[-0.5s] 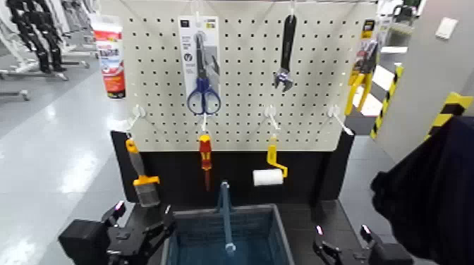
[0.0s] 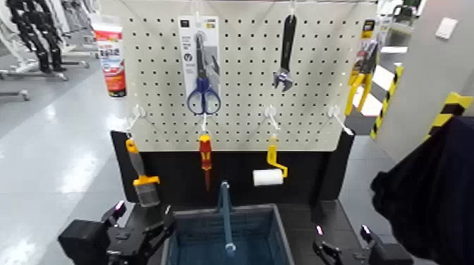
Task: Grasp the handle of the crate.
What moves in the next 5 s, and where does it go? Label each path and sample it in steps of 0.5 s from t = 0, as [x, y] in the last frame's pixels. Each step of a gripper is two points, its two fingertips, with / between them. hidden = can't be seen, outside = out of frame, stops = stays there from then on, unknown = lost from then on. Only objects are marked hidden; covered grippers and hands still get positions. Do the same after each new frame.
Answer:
left gripper: [122, 204]/[170, 208] [140, 206]/[178, 205] [158, 208]/[186, 201] [177, 211]/[200, 200] [197, 214]/[215, 198] [213, 217]/[227, 200] [223, 220]/[233, 206] [226, 218]/[235, 207] [230, 221]/[238, 212] stops

